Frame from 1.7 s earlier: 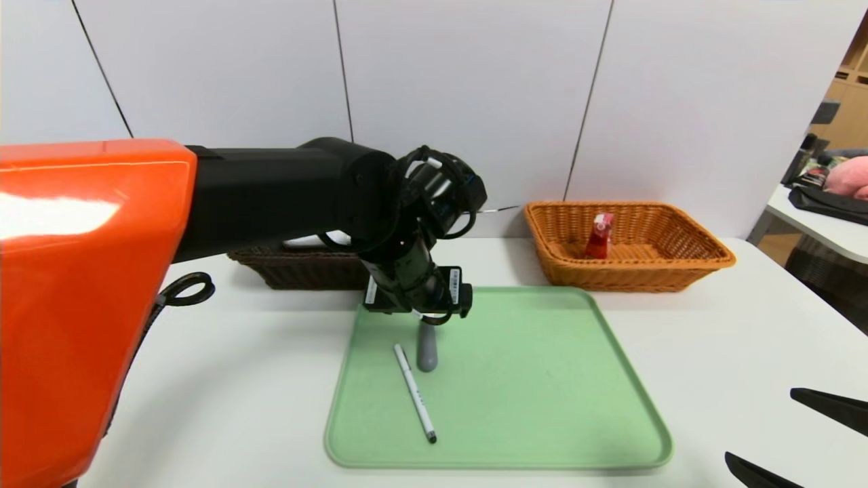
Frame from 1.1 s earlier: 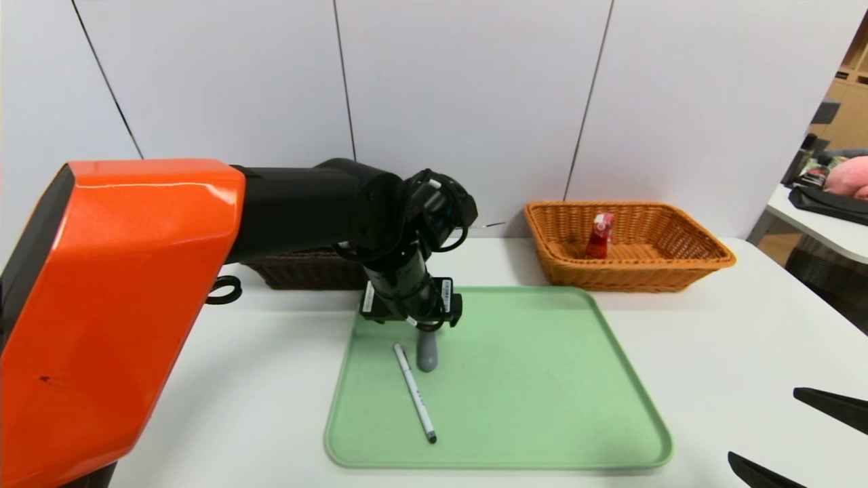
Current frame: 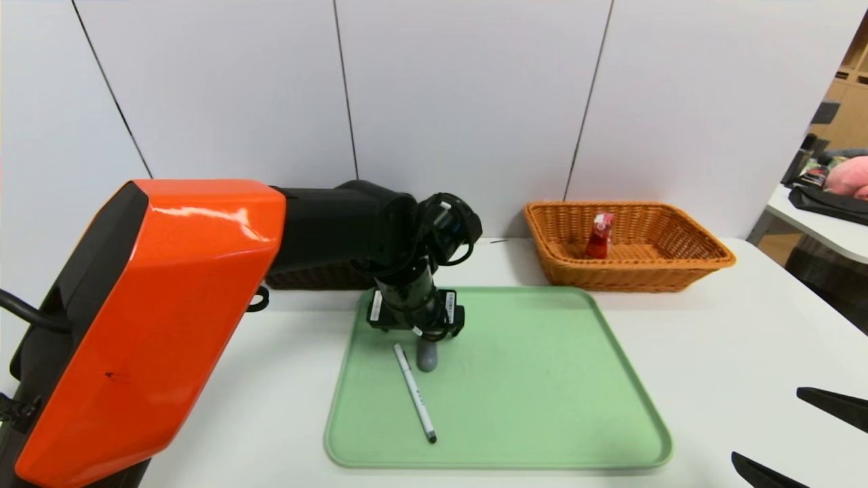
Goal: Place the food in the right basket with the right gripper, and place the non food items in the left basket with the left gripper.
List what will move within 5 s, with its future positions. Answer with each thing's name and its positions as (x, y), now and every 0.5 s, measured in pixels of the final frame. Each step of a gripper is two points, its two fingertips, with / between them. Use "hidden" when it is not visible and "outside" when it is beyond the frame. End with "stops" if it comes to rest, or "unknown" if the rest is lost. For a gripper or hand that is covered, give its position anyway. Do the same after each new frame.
peeler with grey handle: (427, 331) (424, 331) (423, 330) (440, 320) (467, 291) (443, 229) (375, 195) (361, 197) (351, 205) (349, 222) (349, 241)
white pen: (415, 393) (408, 395) (400, 398) (391, 405) stops
robot's left gripper: (390, 326)/(452, 330) (400, 328)/(441, 331) (418, 330)/(425, 330) (430, 317)/(438, 318) (465, 289)/(475, 294) (419, 223)/(426, 231) (353, 198)/(357, 206) (340, 193)/(342, 200) (331, 209)/(332, 216) (343, 220)/(344, 227) (345, 236)/(346, 242)

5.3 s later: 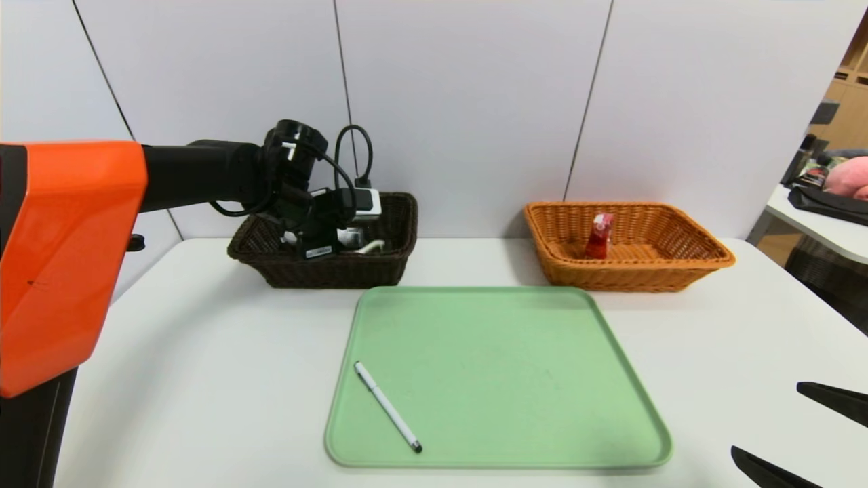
robot's left gripper: (342, 230)/(344, 249) (339, 204)/(344, 243) (325, 156)/(335, 210) (311, 147)/(347, 207) (295, 172)/(376, 205) (278, 252)/(380, 252) (298, 331)/(400, 309) (331, 361)/(428, 334) (336, 370)/(425, 339) (337, 391)/(419, 353) (339, 394)/(415, 358)
robot's right gripper: (738, 438)/(808, 383) (737, 438)/(807, 382) (738, 439)/(807, 383) (739, 437)/(808, 381) (743, 436)/(813, 379) (748, 435)/(817, 378) (754, 437)/(823, 380) stops

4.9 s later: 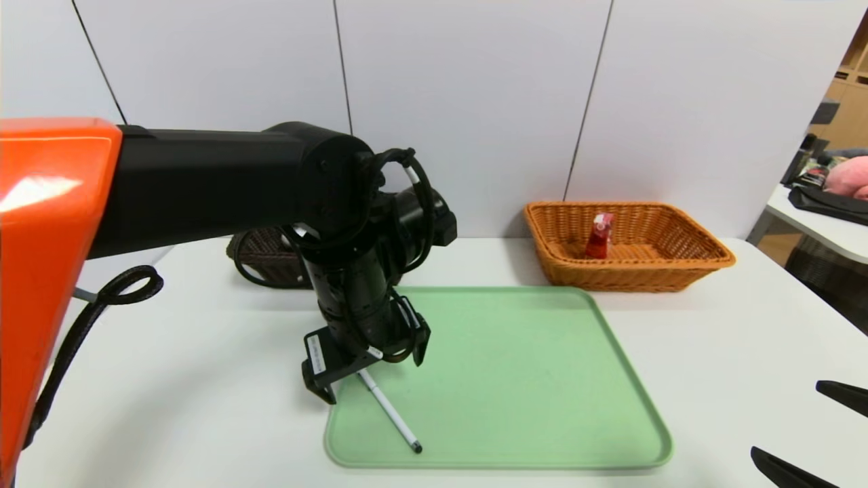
white pen: (388, 407) (388, 407) (388, 407) (388, 407) (388, 407) (389, 408) (390, 411) (397, 408) (409, 376) (401, 323) (379, 278)
robot's left gripper: (337, 394)/(414, 358) (345, 394)/(417, 358) (351, 397)/(420, 361) (353, 409)/(422, 372) (358, 409)/(425, 372) (376, 406)/(408, 388) (386, 406)/(387, 405) (396, 406)/(398, 405) (414, 365)/(417, 365) (405, 334)/(407, 334) (377, 302)/(379, 303)

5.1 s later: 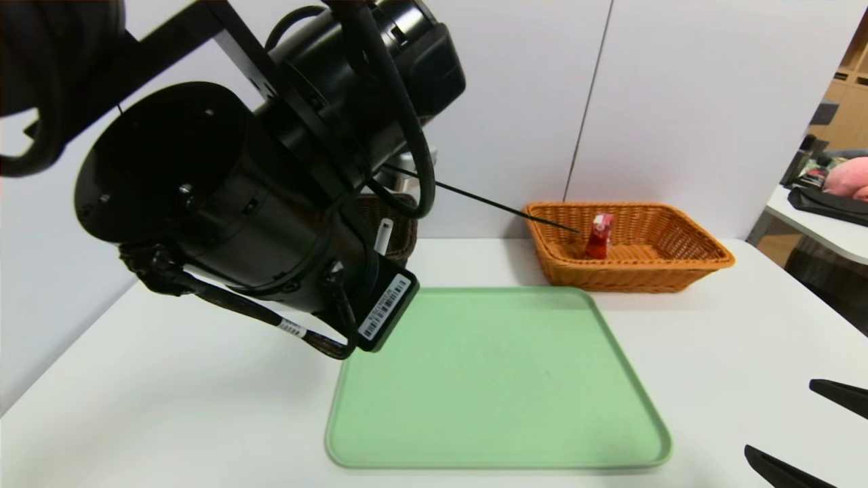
white pen: (373, 267) (347, 244) (325, 221) hidden hidden hidden hidden hidden (356, 254) stops
robot's left gripper: (368, 294)/(370, 296) (339, 260)/(341, 262) (320, 225)/(321, 227) (309, 199)/(309, 201) (309, 178)/(309, 180) (317, 196)/(317, 197) (328, 212)/(328, 214) (333, 227)/(333, 228) (334, 216)/(333, 243) (330, 185)/(330, 233) (287, 120)/(308, 186)
robot's right gripper: (751, 437)/(820, 380) (752, 437)/(822, 380) (753, 439)/(822, 382) (752, 441)/(821, 383) (752, 443)/(821, 385) (752, 449)/(821, 391) (754, 455)/(822, 397) (753, 457)/(822, 398) (752, 458)/(820, 399) (750, 461)/(819, 402) (748, 468)/(816, 409)

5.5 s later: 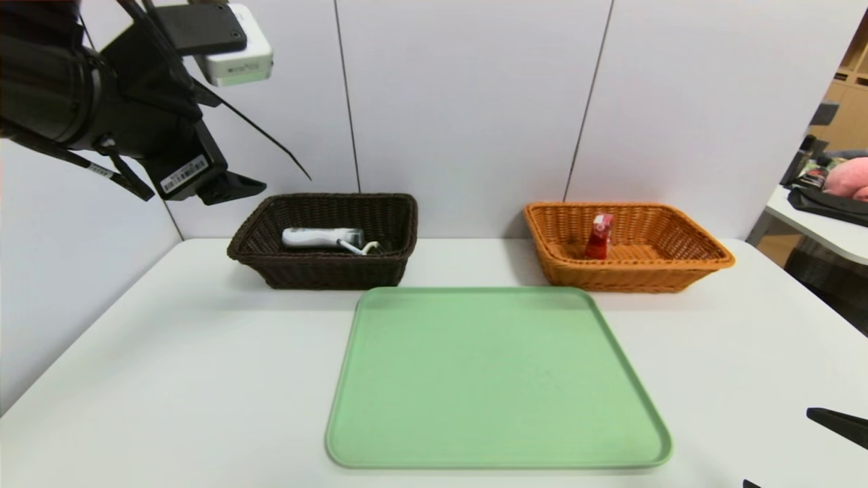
robot's left gripper: (218, 107)/(263, 183) (141, 88)/(225, 151) (35, 185)/(152, 220) outside/(37, 302) outside outside outside outside outside outside outside
robot's right gripper: (749, 471)/(817, 409) (755, 471)/(825, 409) (763, 469)/(836, 411) (773, 452)/(852, 402) (793, 405)/outside (800, 376)/outside (849, 348)/outside outside outside outside outside

